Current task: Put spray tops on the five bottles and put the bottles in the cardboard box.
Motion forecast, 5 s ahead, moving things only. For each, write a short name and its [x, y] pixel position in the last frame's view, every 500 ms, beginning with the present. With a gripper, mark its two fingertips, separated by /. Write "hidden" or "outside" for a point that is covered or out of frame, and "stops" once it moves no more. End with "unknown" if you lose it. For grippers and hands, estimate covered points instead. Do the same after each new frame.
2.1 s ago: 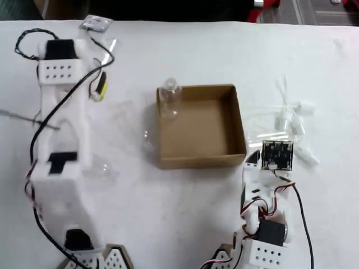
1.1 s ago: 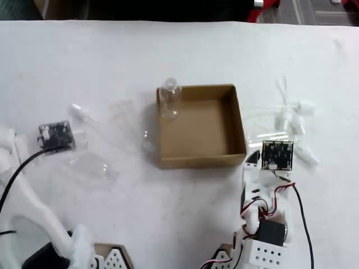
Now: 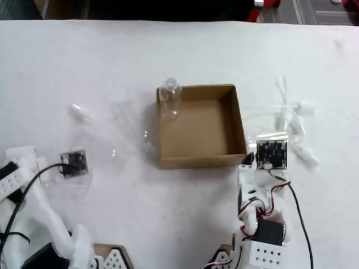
left gripper: [38, 169]/[44, 177] [3, 129]/[25, 141] [5, 133]/[37, 129] [16, 148]/[50, 141] [24, 159]/[54, 142] [25, 173]/[50, 143] [27, 182]/[50, 149] [28, 182]/[46, 158] [30, 183]/[42, 167] [30, 183]/[38, 173] [28, 183]/[35, 174]

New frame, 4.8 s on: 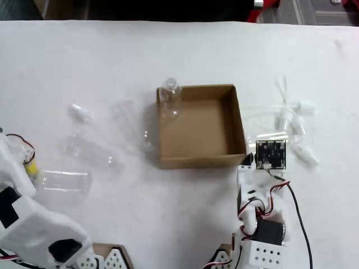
clear plastic bottle: [61, 181] [57, 180] [53, 180] [59, 181] [69, 175] [91, 165] [134, 144] [169, 127] [184, 118] [195, 111] [201, 104]
left gripper: [30, 183]/[36, 175] [26, 182]/[33, 173] [23, 175]/[30, 168] [33, 167]/[42, 162] [45, 153]/[54, 148] [66, 123]/[78, 120] [116, 97]/[129, 99] [159, 84]/[169, 87] [181, 78]/[189, 82] [199, 75]/[206, 79] [207, 71]/[215, 75]
right gripper: [252, 152]/[259, 151] [252, 152]/[259, 151] [252, 152]/[259, 151] [252, 152]/[259, 151] [252, 152]/[259, 151] [252, 152]/[259, 151] [252, 152]/[259, 151] [253, 152]/[260, 151] [259, 152]/[265, 152] [266, 151]/[272, 152] [270, 151]/[276, 152]

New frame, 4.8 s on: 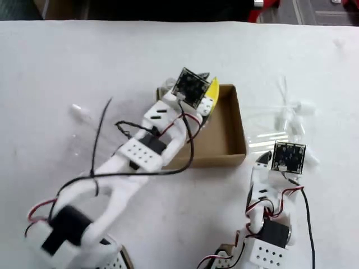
clear plastic bottle: [202, 106] [199, 101] [196, 96] stops
left gripper: [209, 73]/[217, 77] [205, 69]/[212, 72] [200, 65]/[209, 68] [199, 65]/[208, 67] [199, 65]/[208, 67] [198, 62]/[213, 66] [197, 60]/[218, 65] [197, 59]/[220, 65] [196, 53]/[219, 60] [171, 56]/[195, 63] [130, 100]/[146, 112]

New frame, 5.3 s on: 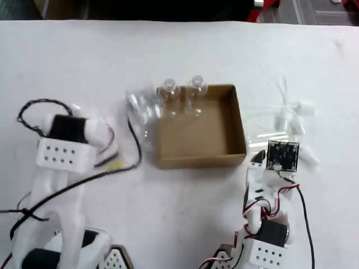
left gripper: [119, 141]/[123, 164] [112, 159]/[116, 186] [113, 159]/[117, 184] [115, 159]/[118, 184] [117, 161]/[120, 186] [116, 158]/[120, 182] [113, 157]/[116, 181] [114, 158]/[117, 182] [115, 158]/[118, 183] [115, 159]/[117, 178] [115, 161]/[115, 174]

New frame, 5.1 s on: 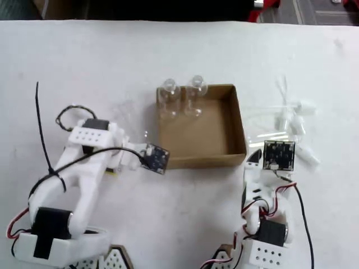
clear plastic bottle: hidden hidden hidden hidden hidden hidden hidden [153, 132] [167, 122] [181, 111] [203, 104]
left gripper: [115, 161]/[115, 173] [141, 156]/[142, 167] [163, 157]/[165, 167] [187, 151]/[191, 161] [219, 153]/[224, 164] [230, 126]/[237, 135] [186, 108]/[199, 117] [154, 93]/[171, 101] [165, 90]/[182, 98] [176, 86]/[192, 95] [200, 78]/[214, 84]

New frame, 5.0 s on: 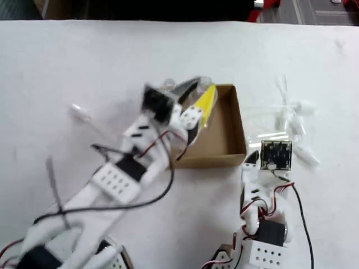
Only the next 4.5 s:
clear plastic bottle: [203, 104] [215, 99] [219, 98] [219, 96] [220, 96] [222, 96] [222, 95] [221, 99] stops
left gripper: [200, 78]/[214, 84] [218, 72]/[229, 77] [222, 72]/[232, 76] [223, 71]/[233, 76] [224, 71]/[234, 76] [225, 71]/[235, 76] [226, 71]/[236, 76] [226, 72]/[245, 80] [227, 71]/[249, 80] [229, 55]/[254, 67]

